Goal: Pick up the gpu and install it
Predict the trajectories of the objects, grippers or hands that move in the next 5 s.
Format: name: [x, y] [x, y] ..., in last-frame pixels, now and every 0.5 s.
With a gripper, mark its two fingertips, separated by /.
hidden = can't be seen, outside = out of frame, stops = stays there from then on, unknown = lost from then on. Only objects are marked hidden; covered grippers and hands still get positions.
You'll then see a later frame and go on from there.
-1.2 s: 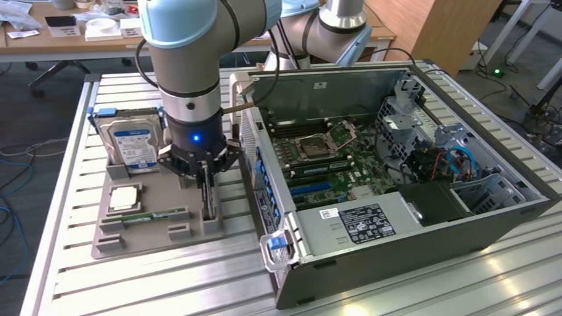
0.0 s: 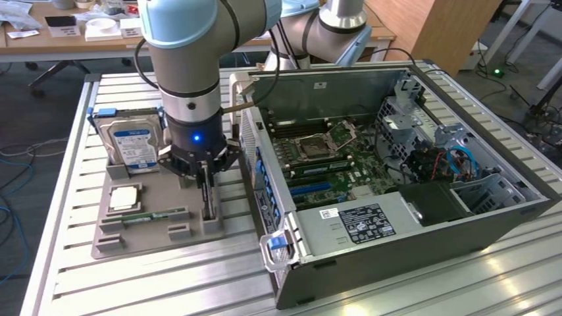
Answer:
graphics card: [207, 190] [207, 190] [207, 190] [206, 185] [204, 177] [203, 172] [203, 167] [202, 161] [201, 155] [200, 149] [199, 142]
gripper: [210, 183]/[201, 185] [210, 183]/[201, 185] [210, 183]/[201, 184] [210, 179]/[200, 181] [209, 170]/[199, 171] [208, 165]/[198, 166] [208, 159]/[197, 160] [207, 154]/[197, 155] [206, 148]/[196, 149] [206, 141]/[195, 142] [205, 136]/[194, 137]

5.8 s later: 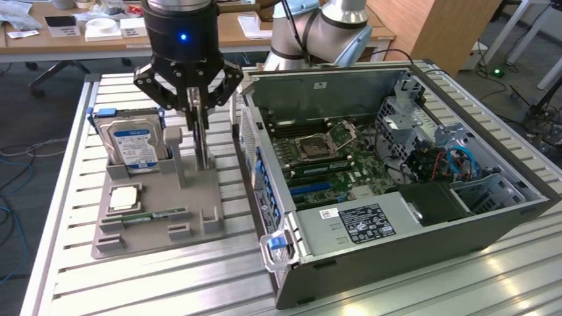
graphics card: [198, 132] [197, 125] [197, 118] [196, 111] [195, 106] [194, 101] [193, 97] [193, 96] [193, 96] [198, 95] [203, 95]
gripper: [204, 127]/[193, 128] [203, 121]/[192, 122] [203, 114]/[191, 115] [202, 109]/[190, 109] [201, 104]/[189, 105] [201, 99]/[188, 100] [201, 96]/[188, 96] [200, 95]/[188, 96] [200, 95]/[188, 96] [202, 95]/[190, 96] [206, 95]/[194, 96]

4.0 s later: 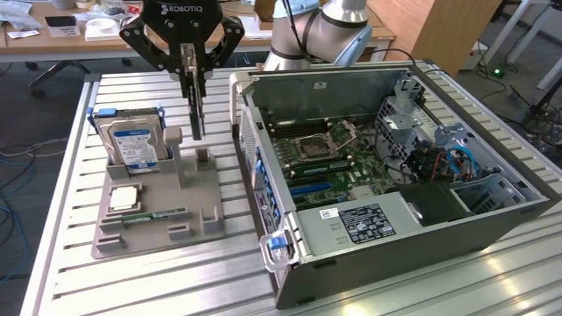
graphics card: [193, 96] [198, 95] [203, 95] [208, 94] [213, 94] [221, 93] [231, 93] [241, 92] [254, 92] [266, 91] [278, 90]
gripper: [200, 95]/[188, 96] [202, 95]/[190, 96] [206, 95]/[194, 96] [210, 94]/[198, 95] [217, 94]/[205, 95] [226, 93]/[214, 94] [235, 92]/[223, 93] [245, 92]/[233, 92] [255, 91]/[244, 91] [267, 90]/[255, 90] [278, 89]/[267, 89]

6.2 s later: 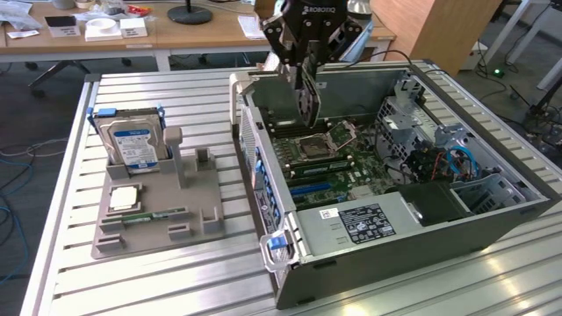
graphics card: [307, 88] [319, 87] [331, 86] [342, 85] [353, 84] [364, 83] [375, 81] [385, 80] [395, 79] [403, 77] [408, 77]
gripper: [307, 86]/[296, 87] [319, 85]/[309, 86] [331, 84]/[321, 85] [342, 83]/[333, 84] [353, 83]/[344, 83] [365, 82]/[356, 82] [376, 81]/[367, 81] [387, 80]/[378, 80] [398, 79]/[389, 79] [408, 78]/[400, 78] [415, 77]/[406, 78]

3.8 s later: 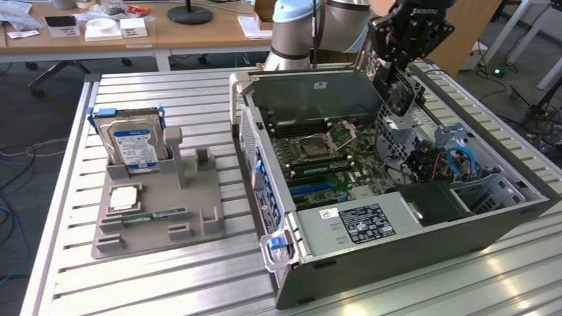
graphics card: [392, 79] [400, 78] [406, 77] [410, 77] stops
gripper: [394, 79]/[385, 80] [404, 78]/[396, 79] [413, 77]/[405, 78] stops

